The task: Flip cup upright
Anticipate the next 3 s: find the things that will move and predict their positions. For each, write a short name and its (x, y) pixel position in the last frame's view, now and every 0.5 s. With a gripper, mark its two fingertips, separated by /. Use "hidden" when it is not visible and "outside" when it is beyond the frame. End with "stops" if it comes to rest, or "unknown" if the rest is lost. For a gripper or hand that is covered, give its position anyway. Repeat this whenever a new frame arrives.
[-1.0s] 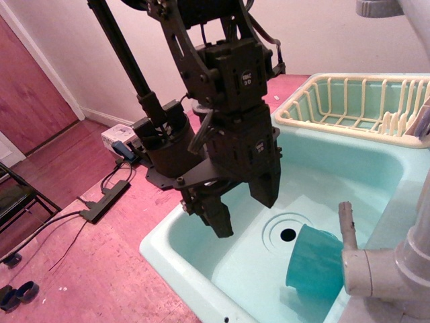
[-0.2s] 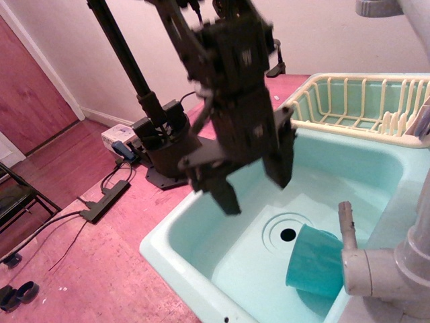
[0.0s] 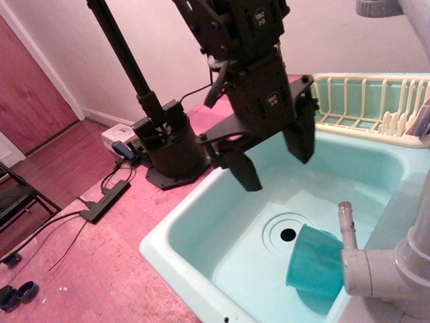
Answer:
teal plastic cup: (318, 262) (318, 262) (290, 288) (292, 276) (295, 264) (292, 249) (285, 231)
black robot gripper: (255, 189)/(306, 162) (278, 238)/(332, 213) (267, 286)/(321, 271) (231, 273)/(267, 262) (196, 261)/(213, 253) (170, 253)/(188, 239) (152, 248)/(183, 222)

